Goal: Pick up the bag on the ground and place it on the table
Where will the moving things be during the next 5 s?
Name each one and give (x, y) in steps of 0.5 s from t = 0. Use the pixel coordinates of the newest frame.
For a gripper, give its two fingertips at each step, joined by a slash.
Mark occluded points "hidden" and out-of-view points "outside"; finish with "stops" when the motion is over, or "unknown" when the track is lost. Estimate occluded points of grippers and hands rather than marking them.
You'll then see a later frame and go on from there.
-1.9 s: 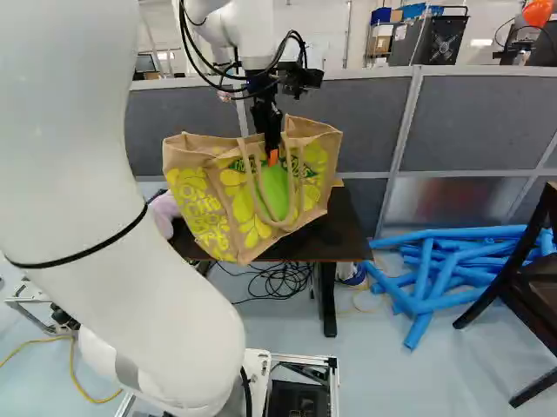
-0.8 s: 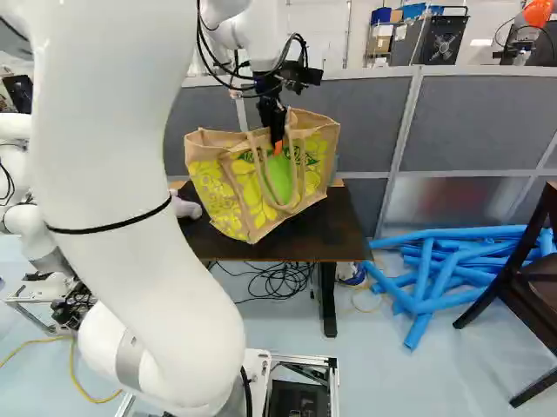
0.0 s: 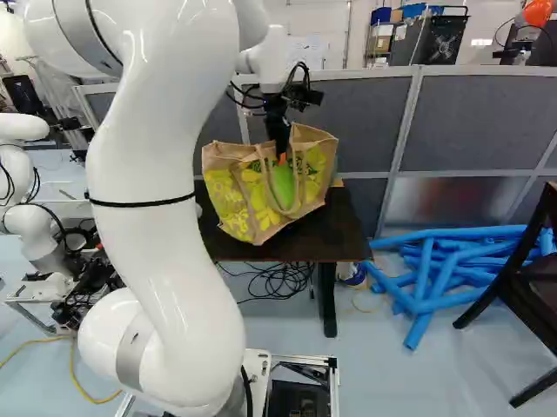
tan tote bag with yellow and green print: (268, 182) (271, 190) (271, 195) (270, 201) (266, 206) (266, 206) (266, 206) (266, 206) (267, 205) (270, 198) (277, 185)
robot's right gripper: (281, 167)/(282, 167) (283, 175)/(284, 175) (283, 182)/(284, 183) (280, 180)/(287, 184) (274, 173)/(293, 184) (272, 166)/(293, 178) (268, 159)/(290, 172) (266, 150)/(289, 162) (265, 143)/(289, 156) stops

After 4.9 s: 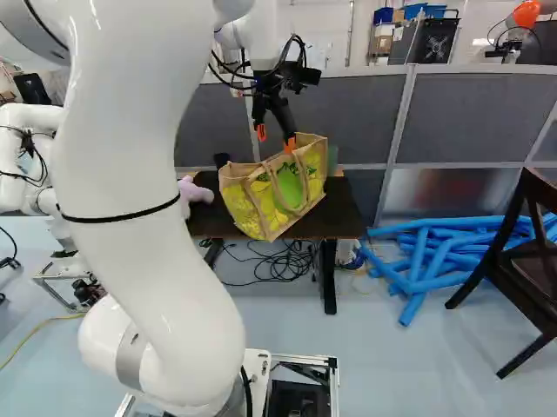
tan tote bag with yellow and green print: (276, 187) (281, 176) (285, 168) stops
robot's right gripper: (265, 143)/(289, 156) (265, 143)/(289, 156) (265, 143)/(289, 156) (265, 143)/(289, 156) (265, 143)/(289, 156) (265, 143)/(289, 156) (265, 145)/(290, 159) (265, 149)/(290, 163) (264, 155)/(291, 170) (262, 162)/(291, 176) (258, 170)/(290, 182)

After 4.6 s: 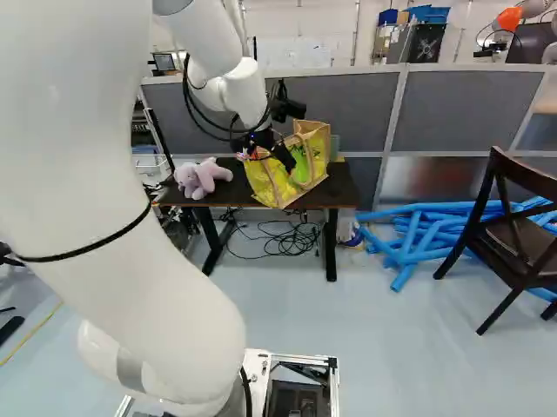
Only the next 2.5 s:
robot's right gripper: (261, 163)/(291, 177) (257, 172)/(289, 184) (253, 180)/(287, 188) (248, 187)/(284, 192) (244, 192)/(282, 195) (242, 195)/(280, 197)

